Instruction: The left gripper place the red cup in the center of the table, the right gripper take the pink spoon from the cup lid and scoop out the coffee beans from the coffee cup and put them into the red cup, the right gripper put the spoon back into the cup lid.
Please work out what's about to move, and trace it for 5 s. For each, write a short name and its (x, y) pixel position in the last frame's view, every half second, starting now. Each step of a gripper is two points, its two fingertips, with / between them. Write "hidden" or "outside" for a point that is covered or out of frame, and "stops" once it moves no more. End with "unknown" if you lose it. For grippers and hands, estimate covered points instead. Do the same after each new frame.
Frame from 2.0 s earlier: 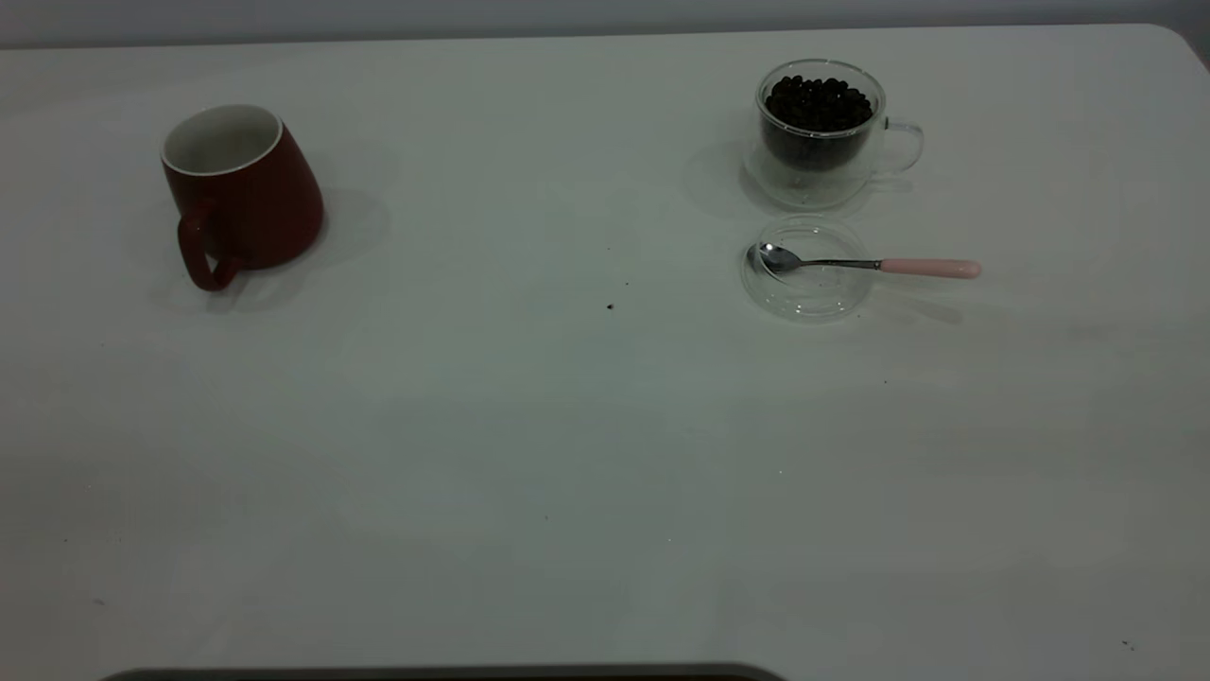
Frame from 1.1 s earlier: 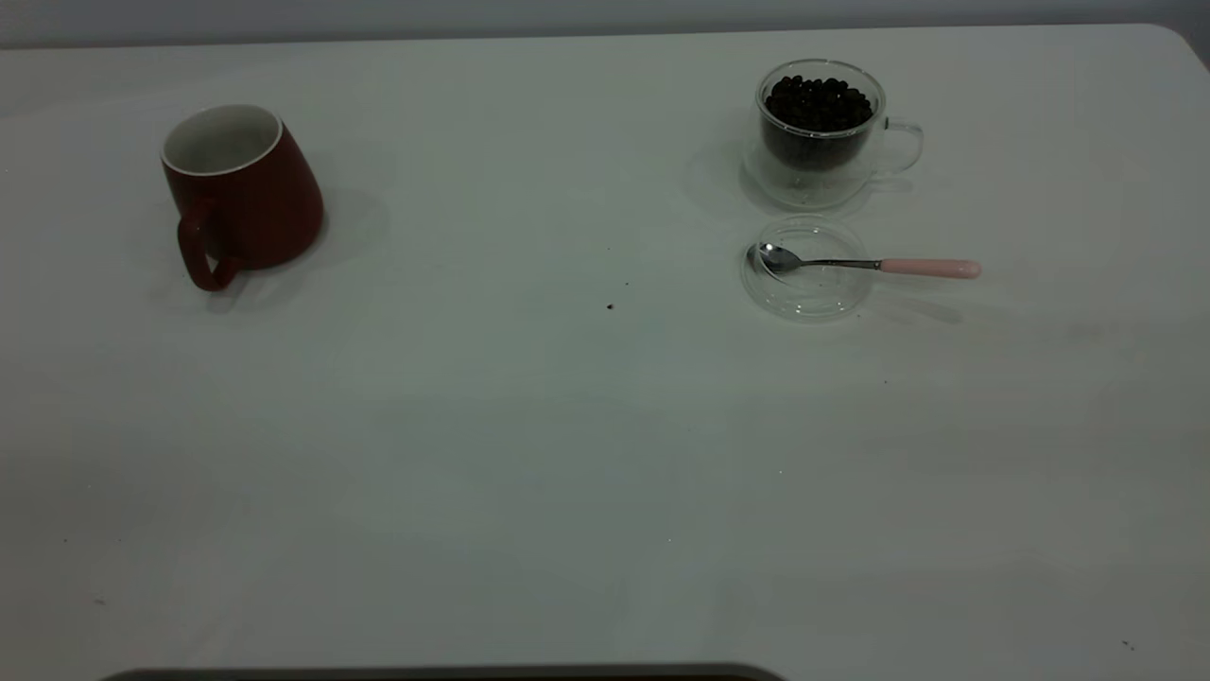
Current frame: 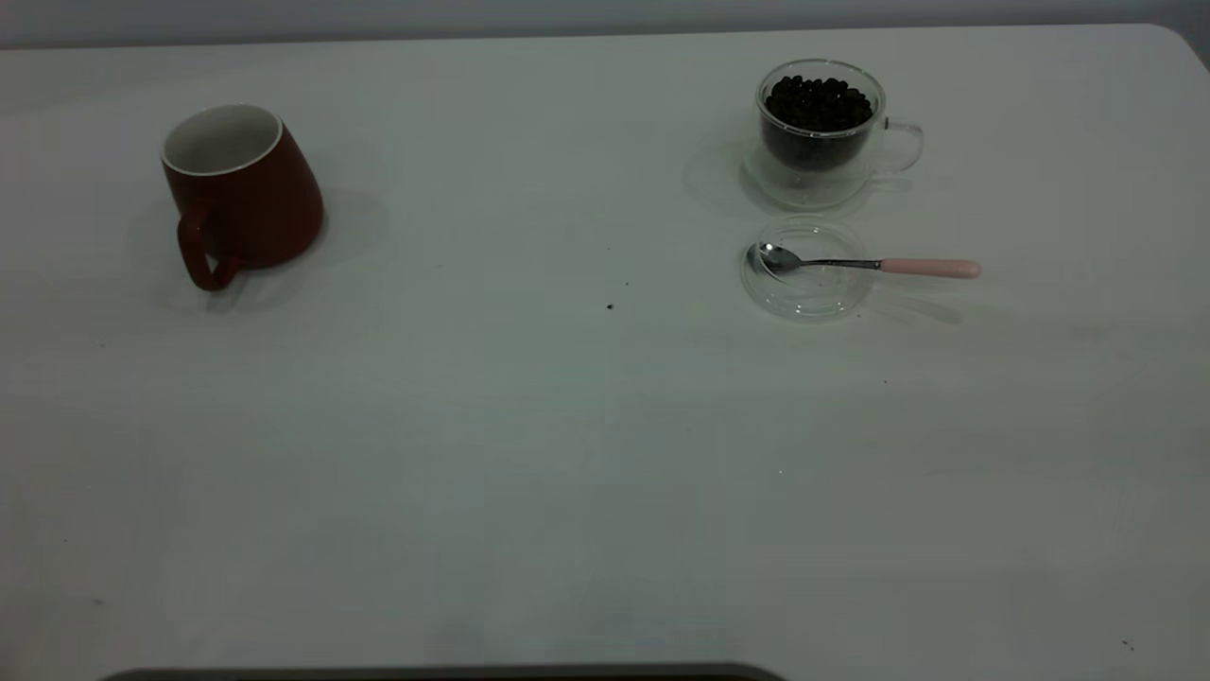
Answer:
red cup: (244, 193) (244, 193) (244, 193) (244, 193) (274, 191) (432, 188) (531, 189) stops
robot's left gripper: outside outside outside (89, 69)/(88, 143) (176, 100)/(167, 171) (366, 117)/(359, 190) (395, 86)/(416, 160) outside outside outside outside

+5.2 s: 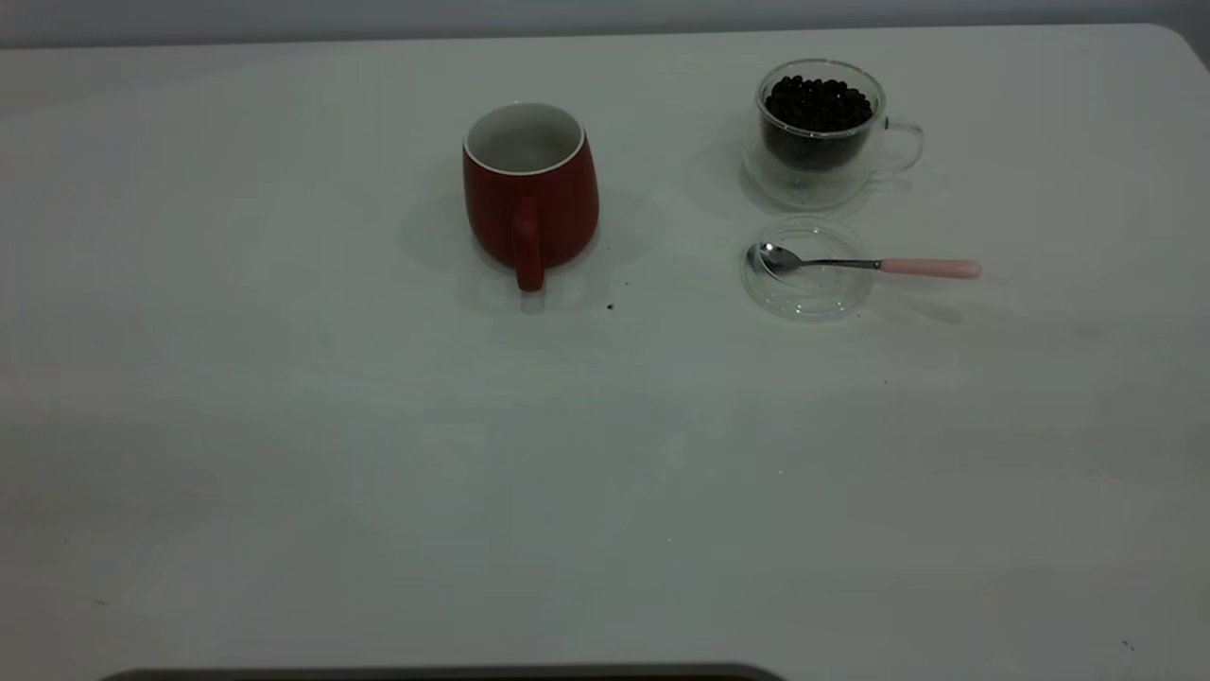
robot's right gripper: outside outside outside outside outside outside outside outside outside (1024, 12)/(1114, 95) (964, 121)/(1031, 205)

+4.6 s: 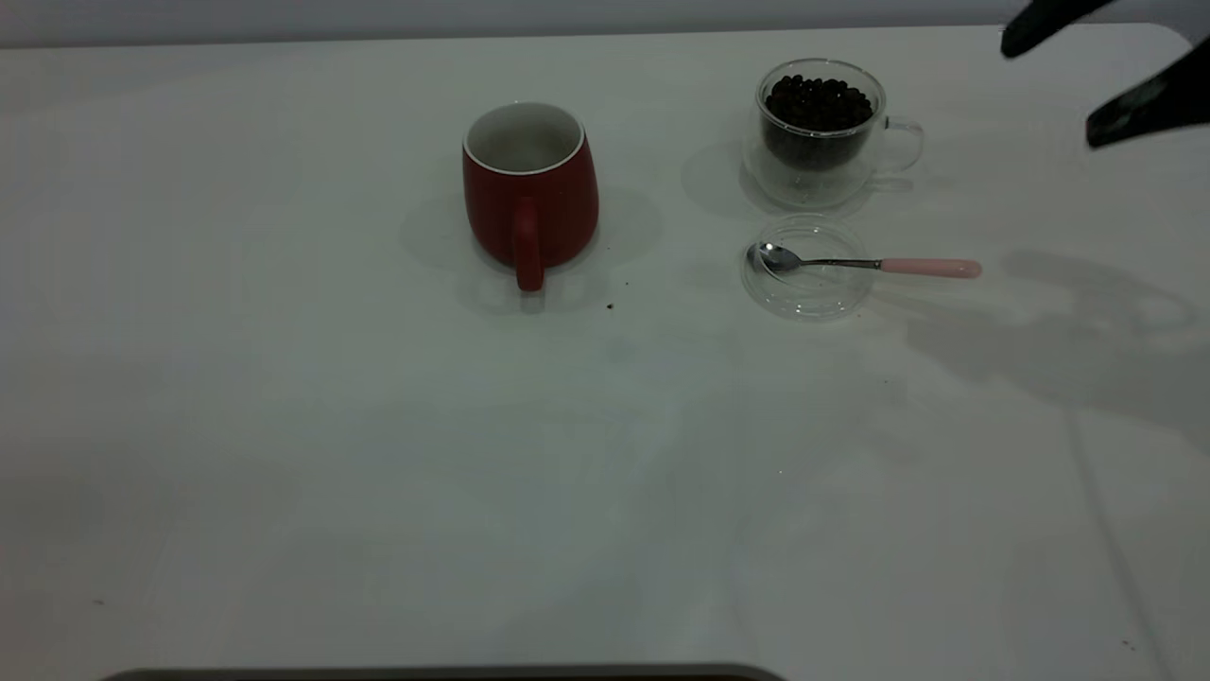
pink-handled spoon: (866, 265) (866, 265) (866, 265) (866, 265) (866, 262) (860, 255) (855, 242) (854, 220) (871, 160) (914, 80) (923, 69)
robot's right gripper: (1012, 45)/(1094, 130) (942, 158)/(1002, 241) (920, 227)/(968, 309) (910, 234)/(950, 313) (899, 227)/(930, 296) (905, 242)/(923, 280) (911, 238)/(920, 257) (917, 217)/(923, 228) (945, 131)/(951, 143) (1006, 14)/(1014, 24) (989, 45)/(996, 54)

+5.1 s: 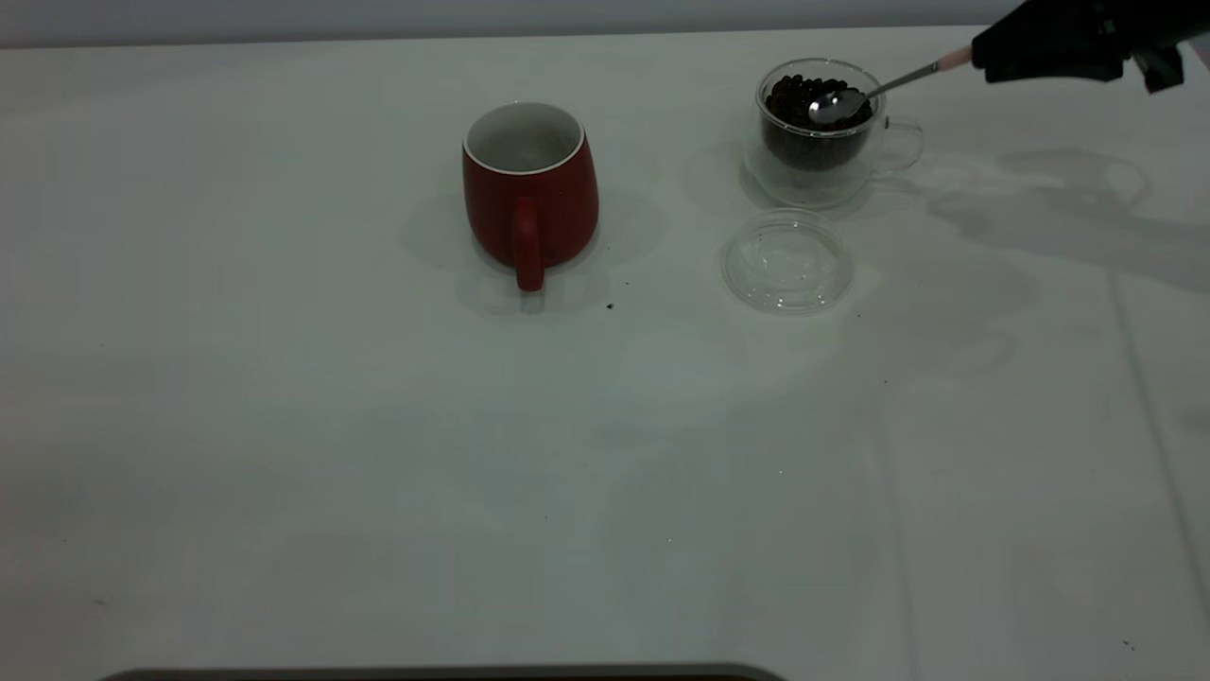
pink-handled spoon: (921, 74) (910, 87) (902, 79) (912, 63) (909, 51) (809, 54) (684, 60) (621, 67) (637, 66) (709, 44) (827, 89)
spoonful of coffee beans: (815, 112) (815, 112) (809, 106) (814, 81) (808, 62) (711, 68) (586, 75) (525, 85) (533, 114) hidden hidden
robot's right gripper: (985, 54)/(992, 63) (969, 73)/(975, 83) (953, 75)/(958, 88) (983, 66)/(986, 80) (993, 43)/(995, 57) (889, 45)/(892, 60) (744, 48)/(748, 63) (694, 54)/(699, 67) (692, 64)/(697, 70) (720, 38)/(724, 45) (921, 89)/(924, 103)

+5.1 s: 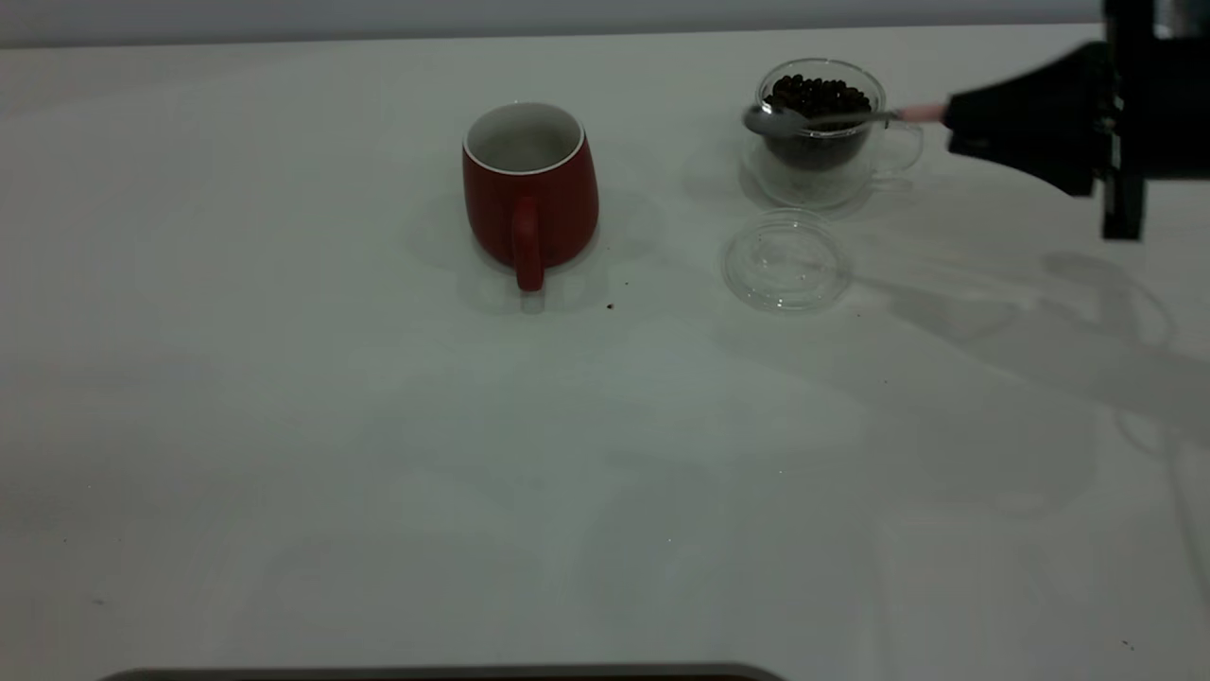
pink-handled spoon: (868, 117) (895, 235) (878, 250) (857, 250) (856, 254) stops
robot's right gripper: (956, 121)/(957, 136) (968, 237)/(969, 251) (942, 250)/(945, 263) (913, 249)/(917, 262) (910, 237)/(919, 270) (922, 230)/(941, 292) (1097, 210)/(1153, 265) outside outside outside outside

